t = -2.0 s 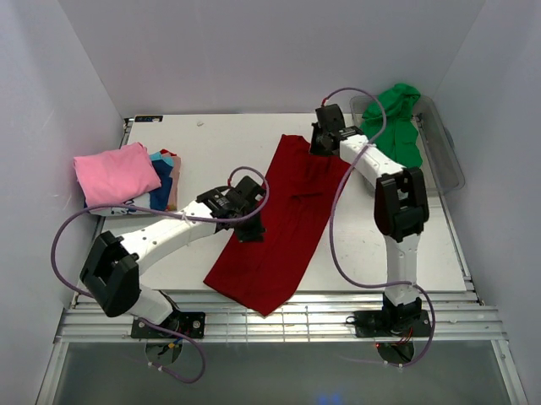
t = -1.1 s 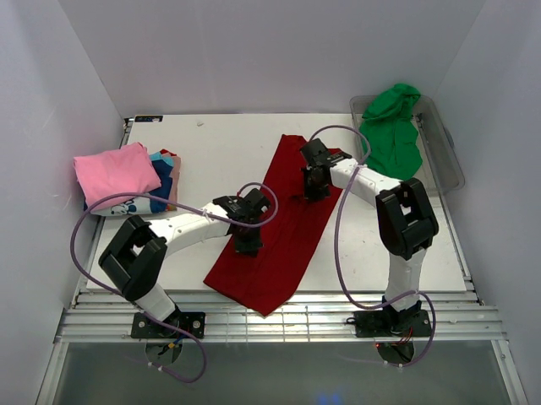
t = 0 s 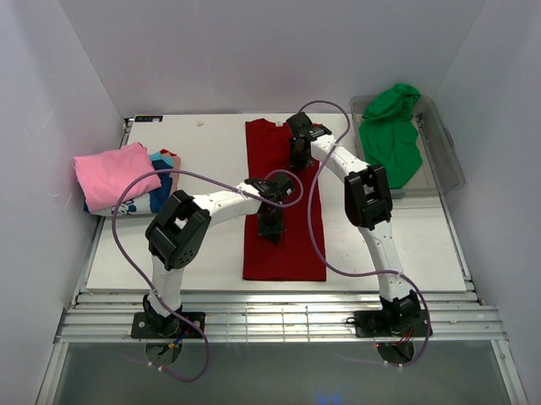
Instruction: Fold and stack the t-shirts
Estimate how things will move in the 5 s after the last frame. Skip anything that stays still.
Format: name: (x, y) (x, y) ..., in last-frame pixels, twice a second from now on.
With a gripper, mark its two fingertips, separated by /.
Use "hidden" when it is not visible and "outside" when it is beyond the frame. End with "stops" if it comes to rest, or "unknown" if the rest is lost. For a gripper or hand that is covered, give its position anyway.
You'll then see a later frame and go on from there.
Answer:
dark red t-shirt: (284, 201) (284, 199) (284, 199) (284, 199) (284, 199) (284, 199) (286, 206) (289, 216) (289, 204) (289, 196) (289, 189)
robot's left gripper: (277, 241)/(277, 241) (265, 208)/(289, 206) (232, 264)/(256, 261) (235, 273)/(259, 269) (237, 273)/(260, 269) (247, 273)/(254, 272) (255, 283)/(255, 283) (258, 285)/(258, 285) (260, 252)/(260, 252) (264, 220)/(264, 220) (260, 199)/(260, 199)
robot's right gripper: (297, 170)/(297, 170) (307, 160)/(314, 160) (311, 250)/(322, 250) (315, 267)/(327, 268) (313, 271)/(325, 272) (312, 272)/(318, 273) (316, 286)/(316, 286) (319, 288)/(319, 288) (313, 258)/(313, 258) (323, 226)/(323, 226) (320, 204)/(320, 204)

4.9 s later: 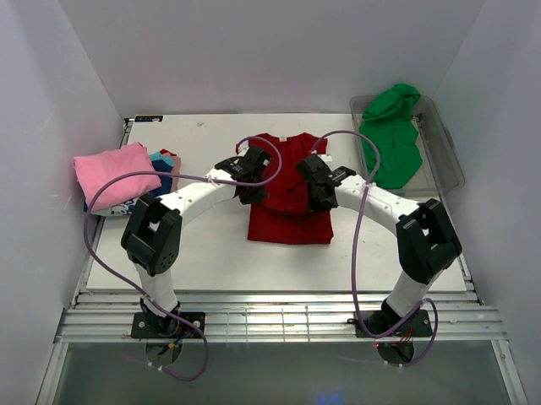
dark red t-shirt: (289, 190) (288, 187) (288, 186) (288, 186) (288, 186) (288, 186) (293, 195) (289, 230) (287, 229) (287, 222) (291, 216)
robot's left gripper: (258, 201)/(258, 201) (256, 196)/(258, 196) (256, 172)/(256, 172) (247, 220)/(272, 216) (246, 227)/(271, 224) (248, 223)/(273, 219) (259, 227)/(259, 227) (255, 273)/(255, 273) (254, 265)/(254, 265) (250, 244)/(250, 244) (258, 226)/(258, 226)
robot's right gripper: (320, 208)/(320, 208) (320, 199)/(322, 199) (319, 167)/(319, 167) (306, 215)/(325, 215) (316, 229)/(335, 230) (316, 228)/(335, 229) (324, 235)/(324, 235) (330, 272)/(330, 272) (322, 268)/(322, 268) (325, 245)/(325, 245) (331, 224)/(331, 224)

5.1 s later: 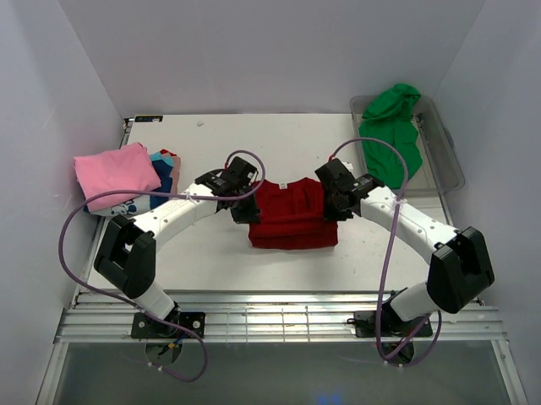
robot's left gripper: (258, 221)/(258, 221) (257, 210)/(257, 210) (234, 171)/(259, 161) (224, 222)/(249, 213) (227, 220)/(251, 211) (233, 223)/(257, 214) (240, 225)/(263, 218) (244, 218)/(266, 210) (264, 214)/(284, 205) (295, 219)/(305, 215) (278, 219)/(281, 218)
robot's right gripper: (331, 218)/(331, 218) (325, 201)/(326, 201) (315, 154)/(331, 154) (302, 208)/(302, 208) (293, 206)/(293, 206) (301, 178)/(301, 178) (317, 218)/(317, 218) (315, 223)/(315, 223) (314, 223)/(314, 223) (313, 224)/(313, 224) (311, 226)/(313, 226)

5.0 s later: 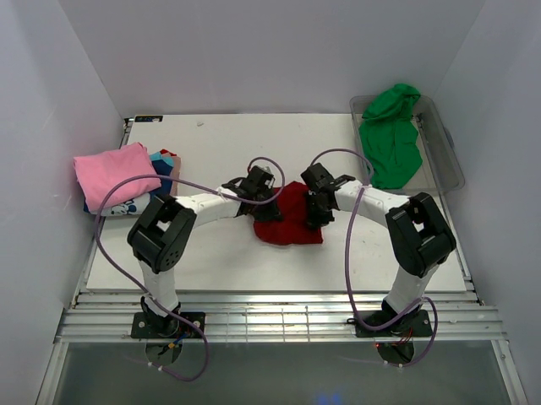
dark red t-shirt: (289, 214) (216, 184) (171, 162) (146, 157) (131, 165) (129, 171) (127, 171) (124, 171) (122, 171) (119, 171) (117, 171)
robot's left gripper: (278, 219)/(280, 218) (213, 182)/(217, 181) (164, 157)/(168, 156) (132, 154)/(136, 153) (107, 173)/(110, 171) (97, 180)/(110, 171) (90, 154)/(99, 145) (111, 166)/(111, 166) (108, 167)/(108, 167) (117, 173)/(117, 173) (144, 162)/(160, 150)
robot's right gripper: (311, 226)/(313, 226) (312, 224)/(314, 224) (309, 226)/(311, 225) (313, 230)/(314, 229) (316, 235)/(317, 235) (318, 235)/(320, 235) (317, 236)/(319, 236) (317, 237)/(319, 237) (321, 241)/(323, 241) (323, 236)/(325, 236) (310, 212)/(313, 212)

